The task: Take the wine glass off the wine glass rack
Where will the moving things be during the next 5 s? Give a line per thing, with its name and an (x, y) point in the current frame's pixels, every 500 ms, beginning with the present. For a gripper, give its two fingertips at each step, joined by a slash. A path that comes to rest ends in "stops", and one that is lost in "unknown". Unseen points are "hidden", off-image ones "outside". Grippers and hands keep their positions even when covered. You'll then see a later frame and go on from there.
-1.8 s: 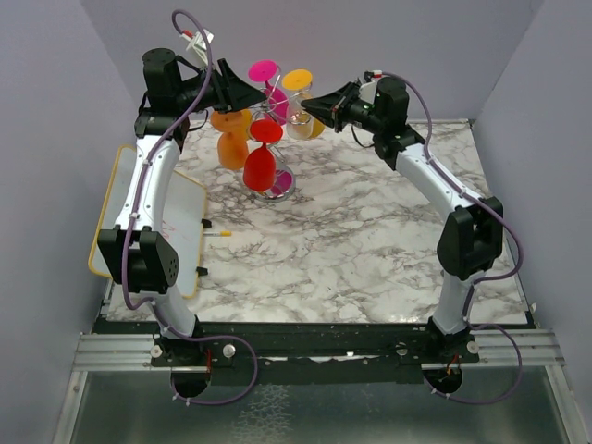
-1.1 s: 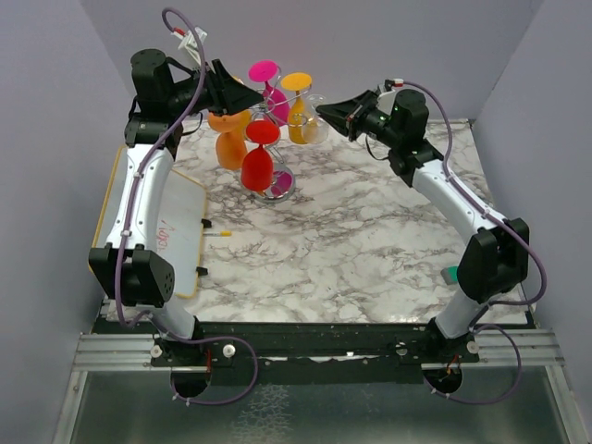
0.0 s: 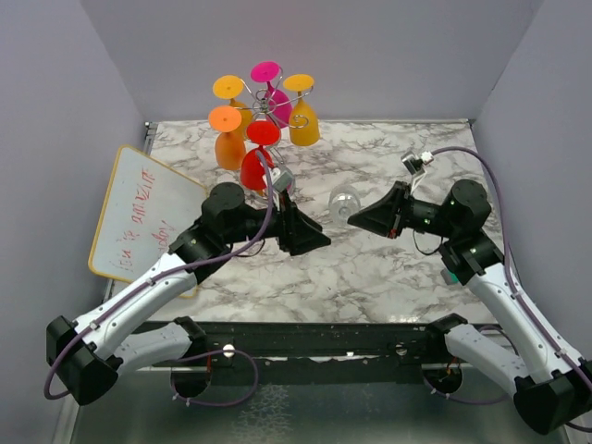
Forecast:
clear wine glass: (344, 203) (343, 208) (341, 213) (339, 218) (327, 237) (327, 243) (329, 244) (330, 243) (331, 240) (346, 222) (363, 198)
robot's left gripper: (322, 227)/(330, 238) (338, 230)/(343, 240) (345, 240)/(345, 241) (344, 244)/(344, 244) (328, 265)/(328, 266) (322, 283)/(322, 283) (320, 275)/(320, 275) (319, 276)/(319, 276) (317, 258)/(315, 287) (289, 223)/(307, 255) (252, 220)/(282, 237)
robot's right gripper: (349, 217)/(350, 217) (349, 236)/(349, 235) (348, 238)/(348, 236) (349, 243)/(348, 232) (338, 208)/(345, 197) (331, 216)/(329, 212) (332, 231)/(329, 229) (328, 239)/(327, 239) (326, 238)/(326, 237) (329, 218)/(331, 217) (375, 190)/(378, 189)

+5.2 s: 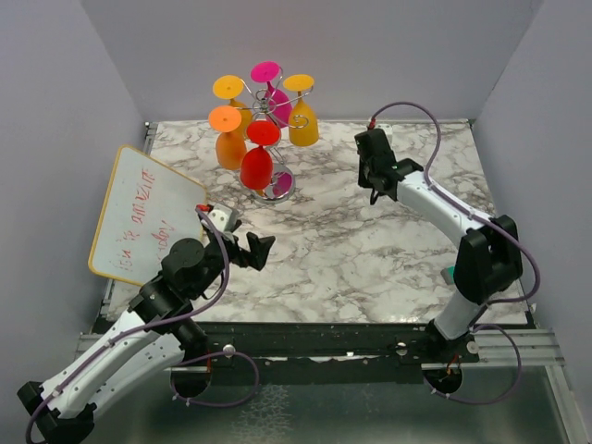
robot's left gripper: (243, 222)/(274, 236) (229, 221)/(262, 231) (219, 220)/(254, 227) (216, 225)/(250, 230) (209, 225)/(244, 226) (213, 217)/(246, 218) (238, 168)/(271, 172) (241, 144)/(263, 141) (244, 127)/(261, 123) (239, 124)/(258, 121) (239, 125)/(259, 123)
robot's right gripper: (367, 177)/(370, 177) (357, 175)/(359, 175) (352, 174)/(363, 173) (349, 176)/(367, 176) (349, 187)/(369, 189) (344, 186)/(364, 193) (334, 176)/(350, 185) (316, 175)/(326, 183) (307, 171)/(315, 179) (280, 135)/(288, 145) (274, 135)/(277, 139)

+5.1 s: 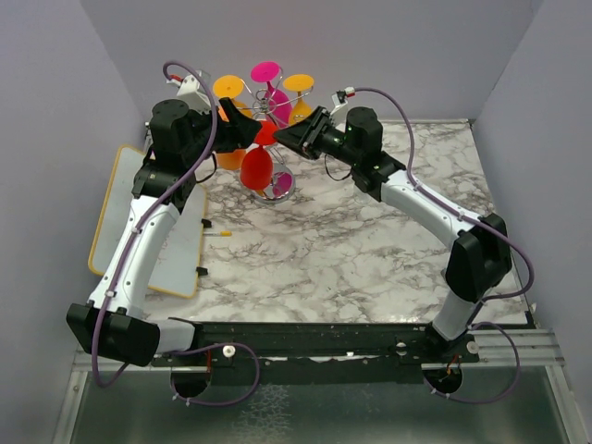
red wine glass: (259, 158) (260, 146) (256, 148) (257, 149) (250, 152) (248, 149) (250, 144) (259, 145) (265, 148) (268, 153) (281, 191)
robot's left gripper: (239, 125)/(259, 123) (241, 126)/(261, 124) (236, 123)/(260, 122) (217, 119)/(246, 122) (222, 127)/(249, 128) (218, 132)/(246, 131) (217, 134)/(245, 133) (223, 140)/(251, 140) (231, 148)/(259, 151) (233, 155)/(259, 159) (243, 194)/(261, 198)
robot's right gripper: (273, 135)/(276, 139) (272, 132)/(272, 132) (270, 131)/(270, 131) (266, 130)/(266, 131) (261, 128)/(262, 129) (252, 135)/(252, 135) (252, 125)/(252, 126) (262, 127)/(263, 127) (266, 130)/(267, 131) (273, 135)/(273, 135) (288, 178)/(288, 179)

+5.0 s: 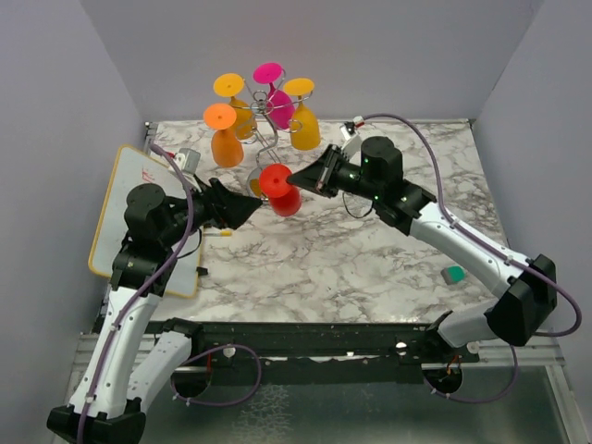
red wine glass: (281, 191) (292, 229) (290, 234) (288, 238) (283, 238) (278, 231) (276, 230) (283, 226) (299, 237) (309, 249) (310, 251)
robot's left gripper: (244, 195)/(261, 199) (265, 234)/(269, 237) (290, 253)/(294, 259) (289, 246)/(291, 247) (288, 251)/(288, 251) (288, 251)/(288, 251) (283, 256)/(283, 256) (286, 261)/(286, 261) (295, 277)/(295, 277) (289, 294)/(289, 294) (290, 295)/(290, 295)
robot's right gripper: (288, 180)/(289, 180) (305, 224)/(305, 224) (305, 228)/(305, 227) (301, 232)/(301, 232) (299, 237)/(299, 237) (297, 241)/(300, 238) (311, 215)/(332, 208) (337, 209)/(353, 218) (334, 205)/(334, 202) (332, 212)/(328, 209) (327, 200)/(329, 198)

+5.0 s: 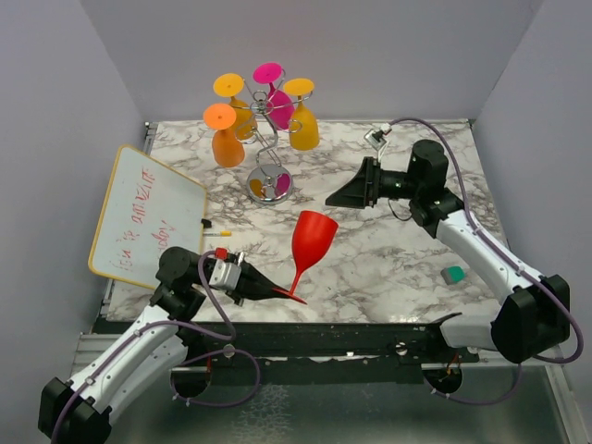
red wine glass: (310, 251) (311, 253) (313, 254) (318, 255) (319, 247) (333, 235) (367, 221) (400, 206) (401, 192) (394, 185) (394, 182)
robot's left gripper: (290, 295)/(290, 295) (291, 295)/(291, 295) (292, 296)/(292, 296) (293, 300)/(293, 300) (298, 278)/(288, 315) (281, 238)/(292, 269) (242, 221)/(270, 235) (233, 217)/(262, 231) (237, 222)/(265, 236) stops
robot's right gripper: (327, 200)/(329, 199) (330, 203)/(329, 201) (321, 232)/(320, 231) (324, 236)/(324, 236) (324, 236)/(324, 236) (336, 212)/(336, 212) (362, 193)/(363, 193) (399, 187)/(400, 187) (395, 174)/(396, 174) (387, 168)/(387, 168) (380, 165)/(388, 165)

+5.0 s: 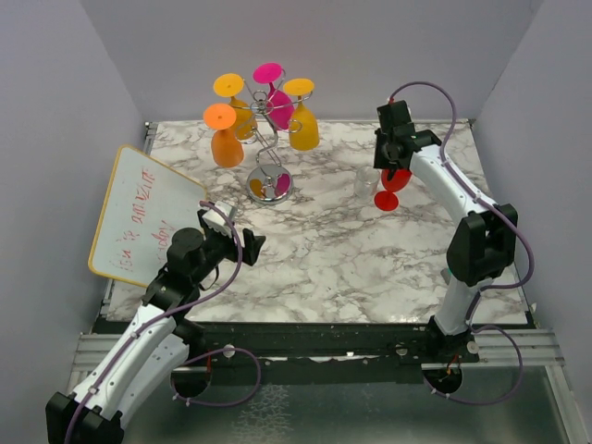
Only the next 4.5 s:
robot's left gripper: (235, 222)/(264, 236) (231, 223)/(261, 234) (222, 217)/(253, 219) (200, 194)/(228, 183) (196, 157)/(211, 142) (203, 129)/(209, 118) (206, 120)/(209, 114) (208, 118)/(209, 114) (209, 116)/(209, 115) (208, 113)/(208, 113)
robot's right gripper: (380, 165)/(388, 165) (370, 166)/(387, 168) (354, 190)/(372, 188) (336, 224)/(347, 223) (337, 228)/(346, 224) (336, 229)/(345, 227) (335, 229)/(344, 228) (334, 229)/(344, 230) stops

